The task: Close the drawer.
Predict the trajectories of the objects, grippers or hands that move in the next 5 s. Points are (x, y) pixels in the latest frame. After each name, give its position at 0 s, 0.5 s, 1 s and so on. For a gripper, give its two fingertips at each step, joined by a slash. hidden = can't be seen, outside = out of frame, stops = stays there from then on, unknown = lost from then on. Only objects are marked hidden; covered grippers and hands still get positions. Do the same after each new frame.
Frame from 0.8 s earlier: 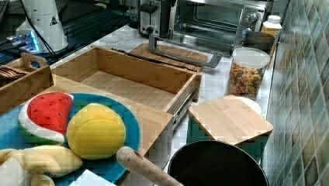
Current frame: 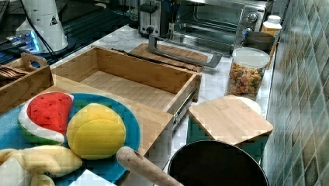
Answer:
wooden drawer with black handle: (129, 85) (129, 85) (129, 85) (128, 85) (128, 86) (128, 86) (126, 87) (114, 98) (96, 114) (83, 125) (81, 126)
robot gripper: (171, 22)/(173, 21) (166, 32)/(168, 30) (164, 41)/(166, 40) (165, 48)/(167, 47) (164, 54)/(166, 54) (163, 61)/(165, 60) (161, 65)/(164, 65) (150, 75)/(153, 75) (134, 90)/(137, 89) (125, 99)/(128, 98) (124, 100)/(127, 99)

